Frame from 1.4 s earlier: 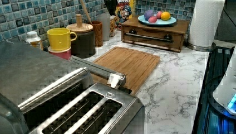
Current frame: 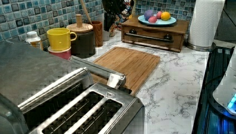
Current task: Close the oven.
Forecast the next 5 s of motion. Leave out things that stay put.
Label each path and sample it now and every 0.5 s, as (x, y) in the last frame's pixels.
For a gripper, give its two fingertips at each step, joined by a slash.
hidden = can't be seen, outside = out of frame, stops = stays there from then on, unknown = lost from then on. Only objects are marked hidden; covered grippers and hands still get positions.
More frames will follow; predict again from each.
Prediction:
toaster oven door with metal handle: (87, 81) (87, 81) (87, 81) (87, 81) (87, 81) (87, 81) (87, 81) (87, 80) (84, 77) (81, 74) (78, 72)
black robot gripper: (105, 30)/(108, 31) (111, 44)/(114, 46) (112, 60)/(115, 61) (110, 67)/(113, 69) (104, 69)/(107, 70) (99, 73)/(102, 74) (97, 74)/(100, 76) (97, 74)/(100, 76) (93, 69)/(96, 70) (87, 62)/(90, 64) (81, 58)/(84, 59)

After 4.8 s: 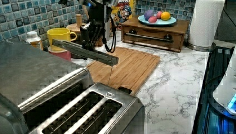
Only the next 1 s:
toaster oven door with metal handle: (80, 73) (75, 72) (72, 72)
black robot gripper: (84, 58)/(87, 60) (76, 57)/(80, 59) (72, 57)/(76, 58)

